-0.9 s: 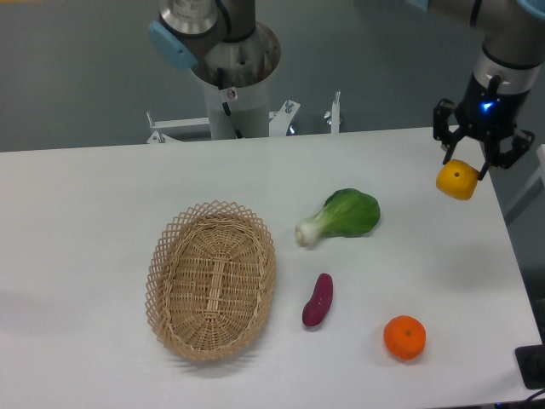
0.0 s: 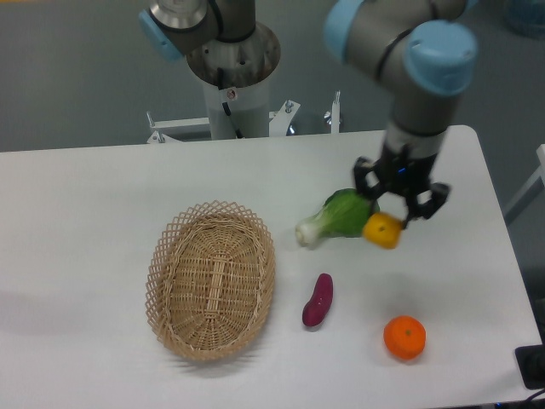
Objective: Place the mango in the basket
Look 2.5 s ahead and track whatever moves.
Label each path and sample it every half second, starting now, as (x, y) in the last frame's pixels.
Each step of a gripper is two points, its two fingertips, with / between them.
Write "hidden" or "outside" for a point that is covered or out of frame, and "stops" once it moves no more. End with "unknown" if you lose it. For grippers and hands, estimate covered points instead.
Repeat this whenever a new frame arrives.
yellow mango: (382, 230) (293, 250) (232, 262) (206, 290) (191, 302) (191, 302)
gripper: (405, 225)/(372, 214) (311, 242)/(282, 231) (249, 259)/(223, 245) (223, 267)/(197, 249) (245, 278)/(204, 253) (352, 269)/(299, 251)

